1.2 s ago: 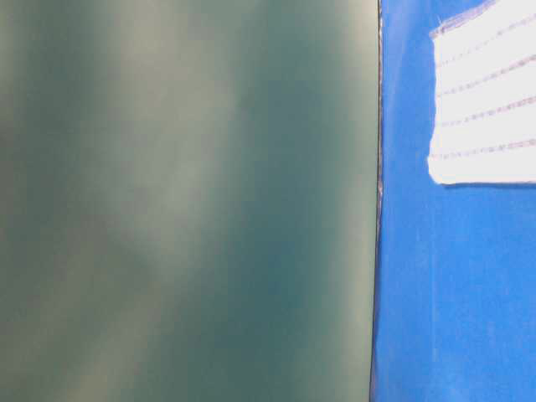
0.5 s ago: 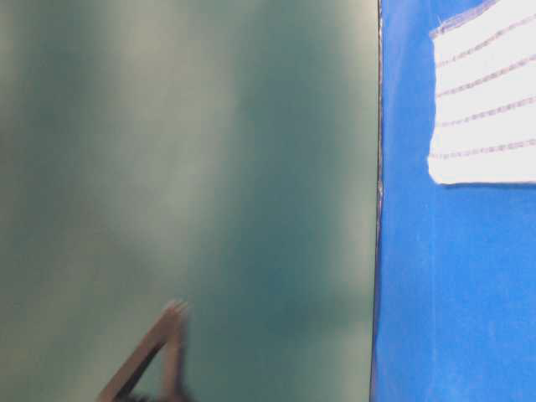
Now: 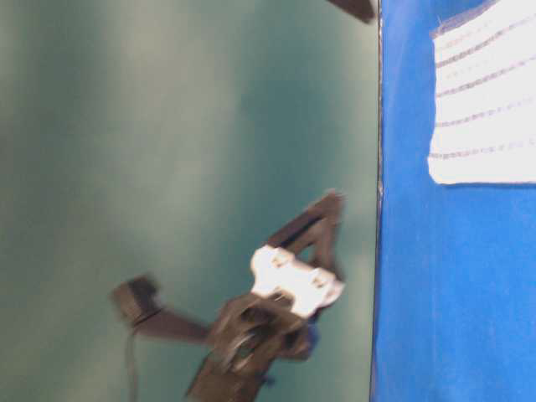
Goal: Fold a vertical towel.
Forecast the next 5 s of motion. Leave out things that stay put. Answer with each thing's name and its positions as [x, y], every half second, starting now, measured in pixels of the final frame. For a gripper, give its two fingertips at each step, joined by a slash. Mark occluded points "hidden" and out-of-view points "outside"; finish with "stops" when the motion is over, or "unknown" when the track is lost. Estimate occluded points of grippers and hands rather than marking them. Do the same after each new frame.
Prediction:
white striped towel: [490, 99] [490, 99] [490, 99] [482, 101] [465, 106] [453, 108] [451, 103] [452, 95] [461, 90] [483, 90] [505, 90]
left gripper: [339, 194]/[332, 193] [443, 167]/[435, 162] [452, 171]/[444, 166] [431, 175]/[425, 171] [386, 179]/[381, 176] [362, 178]/[357, 175] [370, 178]/[364, 174] [387, 178]/[380, 173] [419, 175]/[413, 170] [477, 169]/[474, 163] [534, 163]/[534, 157]
right gripper: [372, 17]/[368, 21] [451, 35]/[446, 41] [452, 37]/[447, 43] [434, 43]/[430, 48] [393, 55]/[389, 59] [359, 63]/[356, 68] outside outside outside outside outside

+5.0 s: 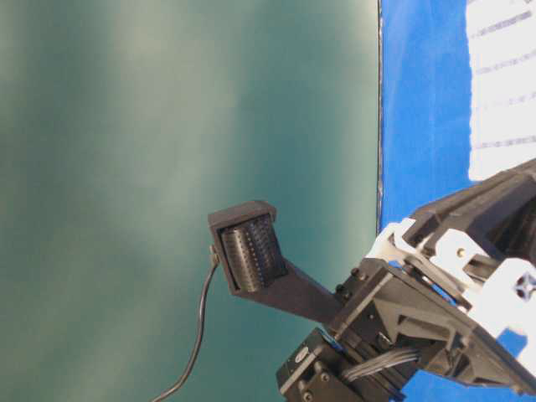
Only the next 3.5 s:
left gripper: [534, 163]/[534, 157] [532, 196]/[503, 187] [334, 292]/[309, 284] outside outside outside outside outside

